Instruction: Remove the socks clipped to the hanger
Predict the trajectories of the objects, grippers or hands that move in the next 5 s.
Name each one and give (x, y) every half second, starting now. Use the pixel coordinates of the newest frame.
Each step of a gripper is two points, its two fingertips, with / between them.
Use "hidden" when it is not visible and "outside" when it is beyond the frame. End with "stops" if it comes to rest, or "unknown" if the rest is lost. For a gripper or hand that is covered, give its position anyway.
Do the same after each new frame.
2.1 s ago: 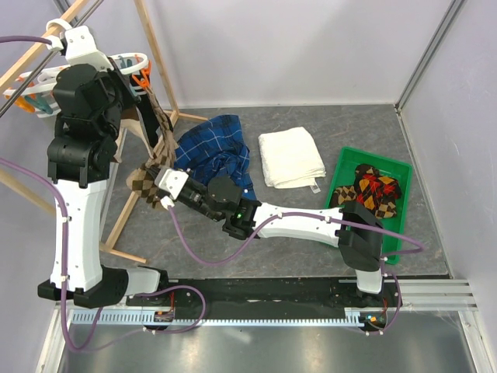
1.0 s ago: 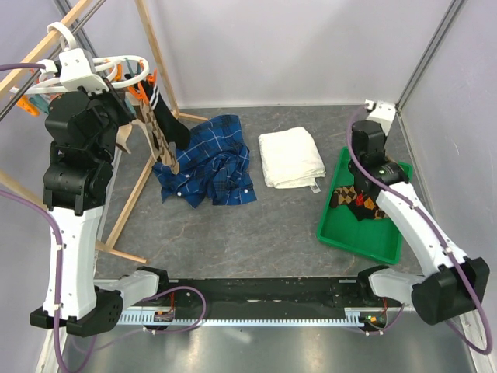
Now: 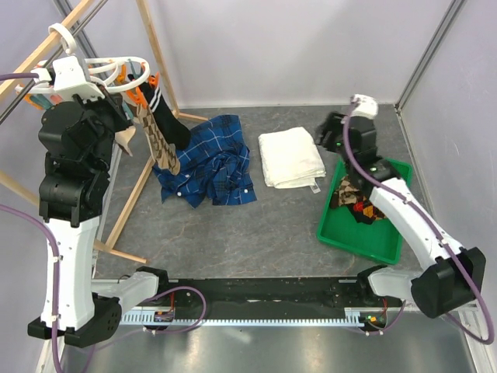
brown argyle sock: (158, 143) (158, 142) (154, 139) (149, 138) (140, 138) (145, 142) (144, 147) (144, 141) (152, 144) (175, 142) (171, 146)
black sock with white stripes: (165, 121) (164, 120) (163, 119) (168, 120) (156, 119) (163, 122) (157, 121) (161, 121) (159, 124) (165, 123) (155, 127)
robot's left gripper: (116, 95)/(116, 95) (119, 97)/(119, 97) (119, 97)/(119, 97) (118, 104)/(135, 102) (110, 100)/(129, 100) (124, 94)/(142, 91) (120, 94)/(135, 91) (128, 93)/(128, 93) (131, 98)/(131, 98) (141, 97)/(141, 97) (126, 98)/(141, 95)
robot's right gripper: (317, 128)/(334, 132) (180, 135)/(199, 126) (152, 137)/(160, 133) (148, 146)/(148, 146) (145, 150)/(145, 150) (144, 147)/(144, 147) (143, 148)/(143, 148) (143, 148)/(143, 148) (163, 159)/(163, 159) (191, 145)/(191, 145) (175, 142)/(175, 142)

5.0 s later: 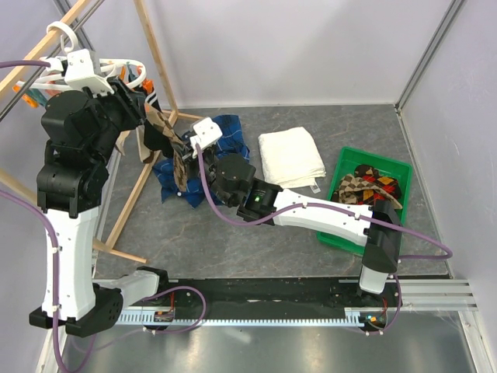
brown argyle sock: (171, 146) (171, 149) (171, 148) (226, 148) (273, 148) hidden (367, 196) stops
black sock with white stripes: (155, 127) (163, 120) (157, 122) (157, 126) (159, 127) (157, 123) (159, 119) (160, 106) (158, 116) (159, 109) (156, 111)
robot's left gripper: (126, 98)/(141, 95) (118, 99)/(138, 94) (133, 99)/(141, 96) (131, 94)/(134, 93) (120, 102)/(124, 100) (112, 106)/(123, 103) (97, 112)/(113, 106) (91, 114)/(107, 107) (84, 110)/(102, 103) (76, 107)/(95, 100) (77, 104)/(96, 98)
robot's right gripper: (175, 142)/(175, 142) (173, 143)/(173, 143) (171, 144)/(171, 144) (197, 155)/(197, 155) (333, 130)/(333, 130) (376, 166)/(379, 167) (354, 151)/(368, 153) (232, 134)/(248, 125) (171, 131)/(186, 112) (156, 138)/(169, 118) (165, 119)/(165, 119)

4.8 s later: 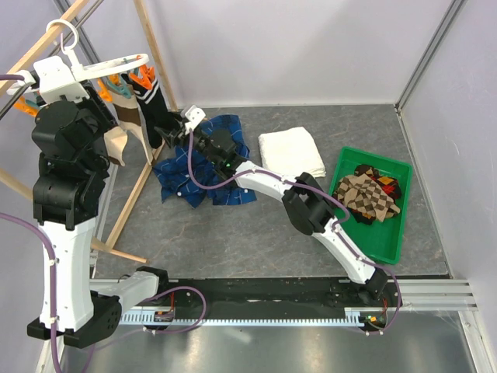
black sock with white stripes: (155, 111) (157, 110) (151, 125) (145, 129) (141, 127) (146, 122) (145, 121) (139, 127) (130, 129) stops
robot's left gripper: (75, 105)/(94, 98) (84, 105)/(103, 100) (107, 129)/(124, 127) (139, 170)/(155, 171) (132, 169)/(149, 169) (113, 172)/(130, 168) (151, 183)/(171, 183) (154, 169)/(155, 169) (132, 165)/(132, 165) (127, 166)/(127, 166) (132, 170)/(132, 170)
robot's right gripper: (156, 128)/(168, 114) (170, 126)/(170, 126) (150, 141)/(150, 141) (143, 155)/(143, 155) (139, 153)/(139, 153) (147, 143)/(147, 143) (144, 135)/(144, 135) (131, 149)/(131, 149) (135, 126)/(149, 113) (148, 96)/(161, 87) (122, 137)/(137, 129)

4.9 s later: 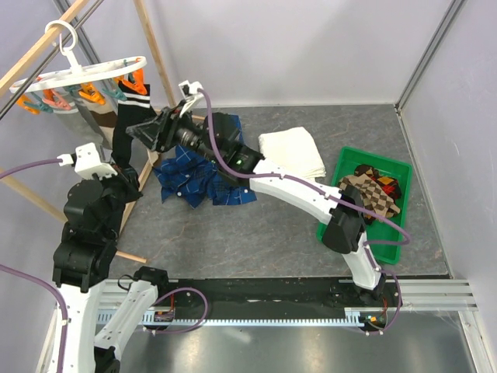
black sock with white stripes: (127, 128) (127, 128) (131, 128) (129, 134) (123, 143) (122, 148) (123, 151) (123, 151) (128, 145) (126, 146) (122, 150)
robot's left gripper: (132, 169)/(132, 169) (132, 170)/(132, 170) (132, 171)/(133, 170) (105, 152)/(124, 148) (106, 102)/(124, 100) (118, 99)/(133, 95) (115, 97)/(128, 94) (120, 94)/(120, 94) (104, 100)/(122, 97) (101, 98)/(117, 93) (116, 99)/(132, 94)
robot's right gripper: (129, 129)/(143, 122) (126, 131)/(141, 126) (135, 123)/(135, 123) (126, 140)/(126, 140) (119, 157)/(119, 157) (119, 158)/(119, 158) (119, 158)/(119, 158) (119, 158)/(119, 158) (125, 155)/(125, 155) stops

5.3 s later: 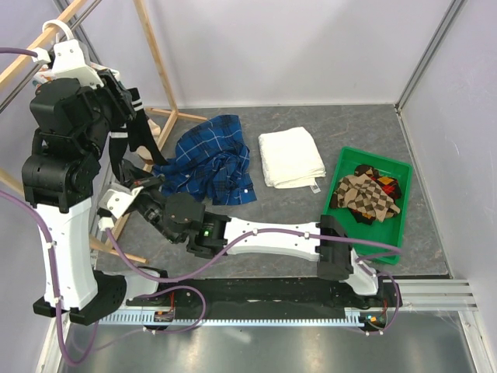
black sock with white stripes: (120, 152) (123, 148) (122, 148) (138, 134) (136, 135) (131, 139) (124, 143) (127, 148) (130, 153) (131, 152) (135, 152)
robot's left gripper: (108, 99)/(127, 94) (98, 96)/(118, 92) (101, 98)/(121, 94) (84, 141)/(104, 137) (131, 157)/(150, 157) (136, 148)/(143, 148) (125, 147)/(125, 147) (131, 151)/(131, 151) (137, 160)/(137, 160) (139, 161)/(139, 161) (144, 160)/(144, 160)
robot's right gripper: (121, 162)/(121, 162) (121, 156)/(121, 156) (124, 157)/(124, 157) (139, 138)/(139, 138) (135, 134)/(135, 134) (132, 140)/(132, 140) (136, 122)/(151, 107) (133, 94)/(144, 79) (120, 112)/(130, 100) (115, 106)/(122, 97) (117, 96)/(122, 89)

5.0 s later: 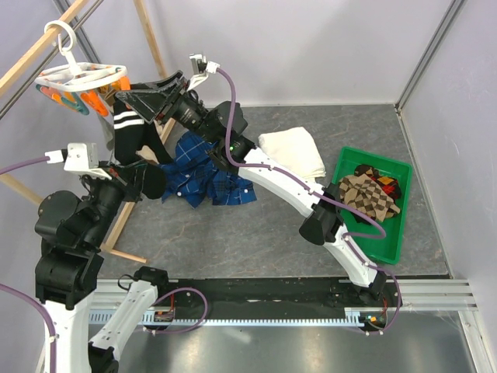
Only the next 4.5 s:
black sock with white stripes: (135, 152) (137, 162) (147, 175) (152, 177) (168, 174) (199, 153) (296, 133) (353, 154) (360, 171) (357, 177)
robot's left gripper: (144, 159)/(144, 159) (146, 160)/(146, 160) (146, 160)/(146, 160) (154, 162)/(154, 162) (172, 163)/(172, 163) (165, 153)/(186, 161) (162, 155)/(186, 162) (161, 155)/(185, 162) (160, 154)/(185, 160) (147, 146)/(173, 147)
robot's right gripper: (117, 95)/(122, 89) (124, 85)/(124, 85) (127, 97)/(128, 95) (160, 144)/(166, 126) (178, 187)/(178, 162) (210, 139)/(210, 139) (323, 102)/(323, 102) (382, 141)/(382, 141) (359, 190)/(368, 195) (347, 153)/(371, 164)

